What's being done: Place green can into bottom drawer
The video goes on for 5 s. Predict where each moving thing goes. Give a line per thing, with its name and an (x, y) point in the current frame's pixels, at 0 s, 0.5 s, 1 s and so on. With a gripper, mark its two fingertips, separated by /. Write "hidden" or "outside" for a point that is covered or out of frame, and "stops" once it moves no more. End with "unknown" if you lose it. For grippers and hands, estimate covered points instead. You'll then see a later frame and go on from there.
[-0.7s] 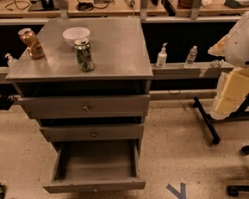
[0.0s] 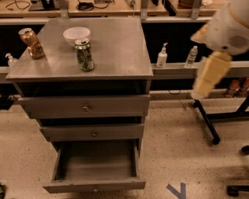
green can: (84, 55) (84, 55) (84, 55) (84, 55) (84, 55) (84, 55) (83, 52) (91, 49) (101, 50) (108, 55) (106, 66)
robot gripper: (196, 96)/(191, 38) (150, 71)/(144, 22) (118, 53)/(120, 12) (95, 45)/(109, 9) (81, 49)/(102, 19) (74, 51)/(93, 29) (73, 54)/(81, 41) (82, 52)/(90, 37) (94, 55)/(100, 35) (102, 62)/(107, 39) (100, 73)/(106, 51)

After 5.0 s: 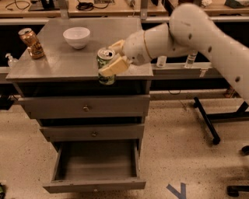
green can: (106, 66) (107, 96) (106, 110) (108, 121) (115, 135) (118, 142) (117, 143) (113, 151) (111, 157) (110, 161) (108, 163)
robot gripper: (100, 73)/(106, 51) (100, 101)/(108, 83) (99, 115)/(108, 99) (101, 127)/(109, 110) (109, 140)/(113, 125) (113, 147)/(116, 133) (112, 148)/(115, 134) (109, 156)/(112, 142) (107, 162)/(110, 149) (106, 167)/(109, 153) (105, 169)/(108, 154)

